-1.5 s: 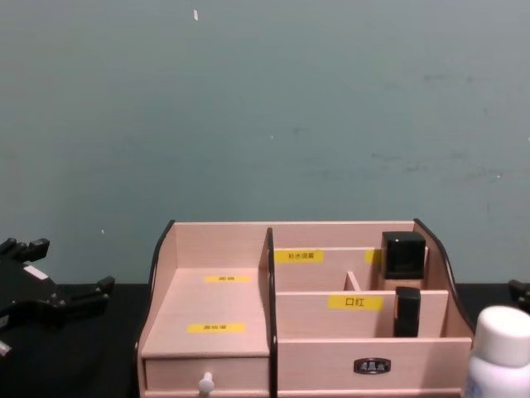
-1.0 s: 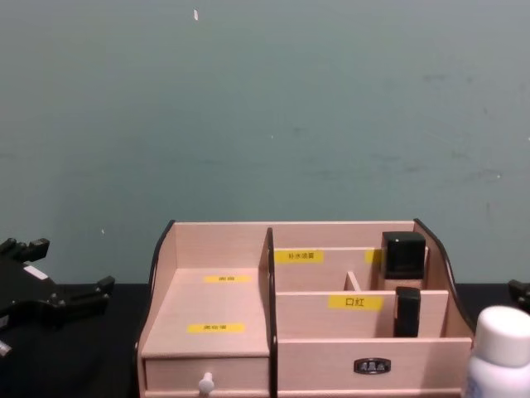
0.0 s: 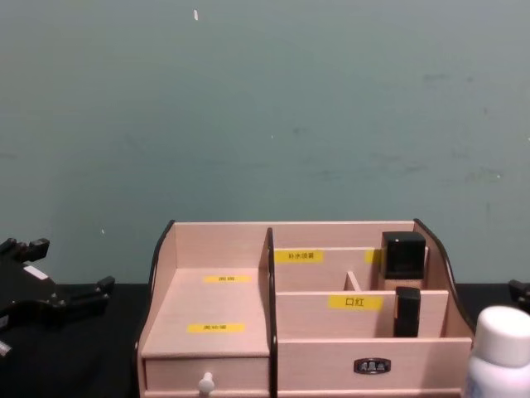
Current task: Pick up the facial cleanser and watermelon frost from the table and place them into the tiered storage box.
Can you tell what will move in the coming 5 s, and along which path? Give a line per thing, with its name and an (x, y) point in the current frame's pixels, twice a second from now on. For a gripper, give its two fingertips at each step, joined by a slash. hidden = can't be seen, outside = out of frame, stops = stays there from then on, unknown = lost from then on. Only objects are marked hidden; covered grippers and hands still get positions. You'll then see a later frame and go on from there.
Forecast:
robot's right gripper: (518, 290)/outside outside outside outside outside (527, 391)/outside outside outside outside/(521, 360) (450, 396)/(507, 357) (451, 396)/(507, 356)

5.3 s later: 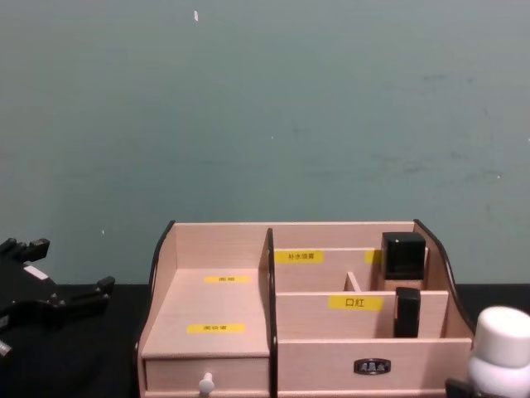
white spray bottle: (495, 385) (497, 383) (494, 377) (441, 297) (398, 235) (360, 187) (345, 193) (336, 199) (327, 205) (320, 221) (323, 237)
robot's right gripper: (453, 394)/(505, 356) (461, 386)/(495, 362) (455, 378)/(488, 356) (402, 273)/(434, 253) (346, 199)/(379, 183) (326, 169)/(358, 154) (313, 177)/(344, 163) (301, 182)/(331, 167) (298, 191)/(328, 176) (291, 206)/(320, 190) (293, 224)/(323, 208)

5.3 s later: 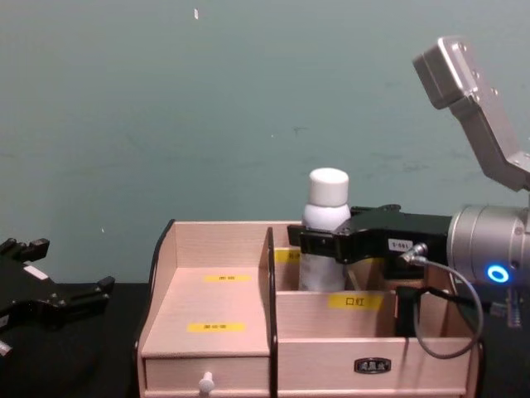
white spray bottle: (325, 247) (325, 250) (325, 250) (320, 260) (316, 262) stops
robot's right gripper: (295, 233)/(324, 218) (295, 236)/(325, 222) (295, 236)/(325, 221) (289, 239)/(331, 218) (291, 220)/(341, 197) (312, 195)/(364, 168) (360, 283)/(417, 246) outside/(455, 363) outside outside outside

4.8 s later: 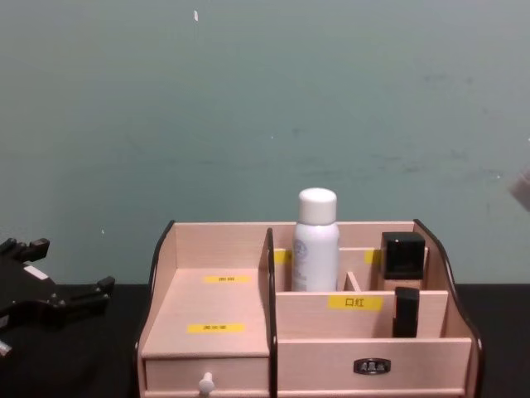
clear cream jar with blue lid: hidden hidden hidden hidden hidden hidden hidden hidden hidden (344, 396) (306, 354)
robot's right gripper: outside outside outside outside outside outside outside outside outside outside (284, 349)/(324, 312)

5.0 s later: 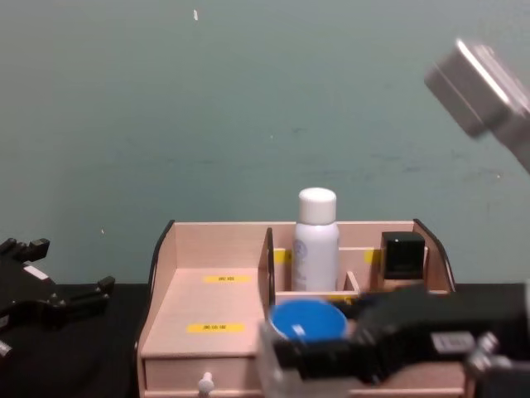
clear cream jar with blue lid: (306, 354) (246, 279) (224, 261) (221, 265) (217, 269) (219, 283) (219, 289) stops
robot's right gripper: (284, 349)/(324, 312) (225, 273)/(267, 245) (204, 254)/(245, 231) (198, 238)/(239, 221) (196, 255)/(237, 238) (199, 276)/(240, 257) (195, 278)/(245, 255) (201, 229)/(258, 201) (295, 147)/(359, 119) (432, 150)/(505, 130) (493, 194)/outside

